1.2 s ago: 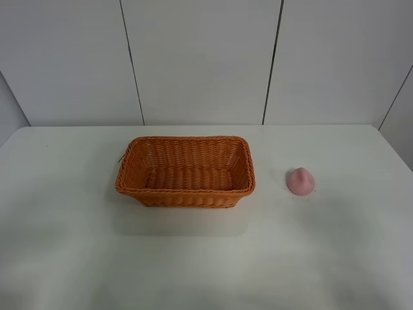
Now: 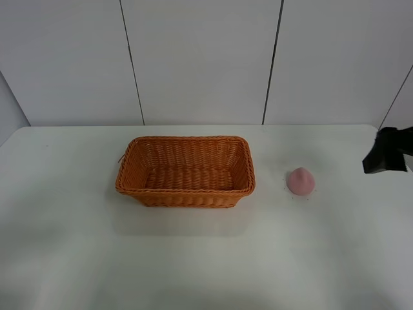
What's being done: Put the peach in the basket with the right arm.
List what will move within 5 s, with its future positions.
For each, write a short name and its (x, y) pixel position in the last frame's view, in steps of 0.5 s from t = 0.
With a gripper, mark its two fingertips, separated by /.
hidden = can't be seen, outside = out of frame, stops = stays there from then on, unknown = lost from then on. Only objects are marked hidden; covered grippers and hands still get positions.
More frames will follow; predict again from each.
pink peach: (301, 181) (301, 181) (301, 181) (301, 181) (303, 181) (305, 154) (301, 117) (262, 116) (198, 135) (193, 169) (193, 180)
black robot gripper: (366, 172)/(406, 171) (313, 153)/(357, 153) (289, 163)/(328, 160) (283, 180)/(320, 177) (294, 181)/(315, 176) (300, 155)/(313, 148) (296, 118)/(310, 111) (256, 117)/(270, 108) (193, 136)/(206, 126) (185, 170)/(202, 159) (175, 170)/(209, 154)

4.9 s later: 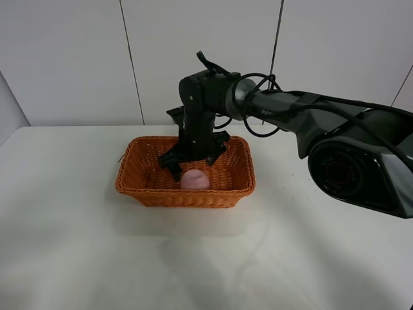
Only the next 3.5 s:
black robot gripper: (177, 181)/(210, 165) (167, 135)/(206, 120) (208, 114)/(246, 103) (283, 99)/(322, 96) (311, 99)/(353, 100) outside outside outside

